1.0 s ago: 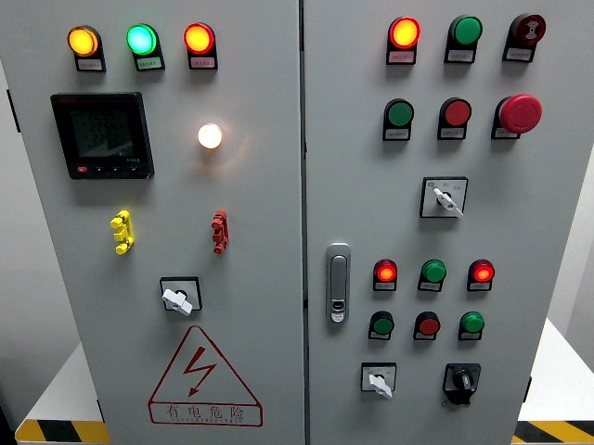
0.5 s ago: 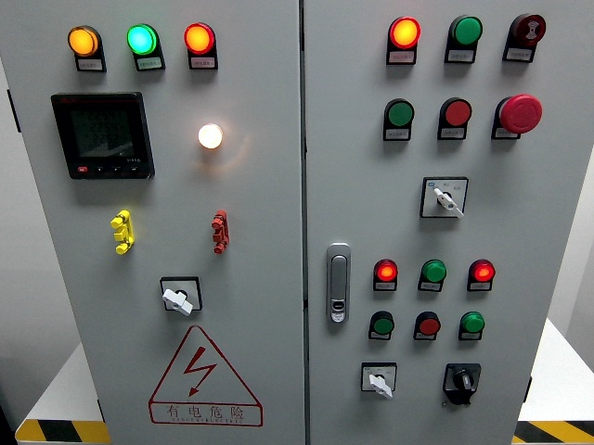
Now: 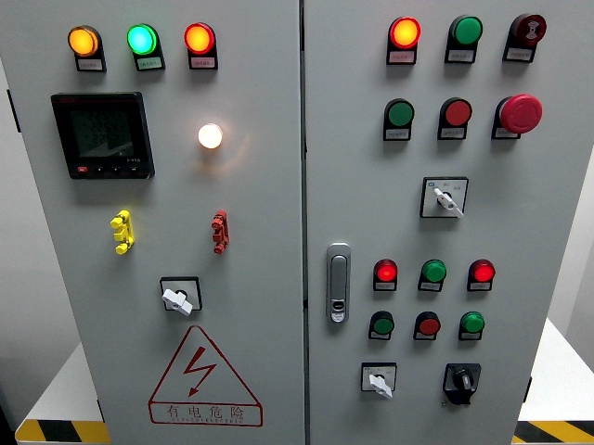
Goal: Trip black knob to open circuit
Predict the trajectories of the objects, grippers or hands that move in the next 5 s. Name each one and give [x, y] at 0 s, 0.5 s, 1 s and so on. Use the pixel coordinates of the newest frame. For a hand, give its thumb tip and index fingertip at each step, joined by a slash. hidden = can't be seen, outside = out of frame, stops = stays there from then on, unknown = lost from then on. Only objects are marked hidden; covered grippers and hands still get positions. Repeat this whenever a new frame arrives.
five-fingered robot hand: outside outside outside outside outside [498, 441]/[505, 430] [490, 431]/[497, 406] [479, 423]/[486, 397] [466, 421]/[473, 395] [462, 425]/[471, 398] [458, 425]/[468, 399]

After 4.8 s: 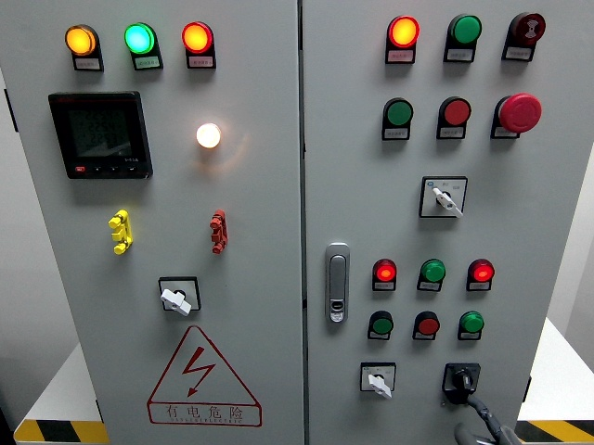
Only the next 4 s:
five-fingered robot hand: [459, 426]/[470, 399] [456, 425]/[466, 399] [454, 425]/[464, 399] [451, 424]/[462, 398] [453, 425]/[462, 400] [460, 428]/[467, 402] [474, 433]/[477, 404] [485, 441]/[487, 418] [490, 443]/[493, 432]

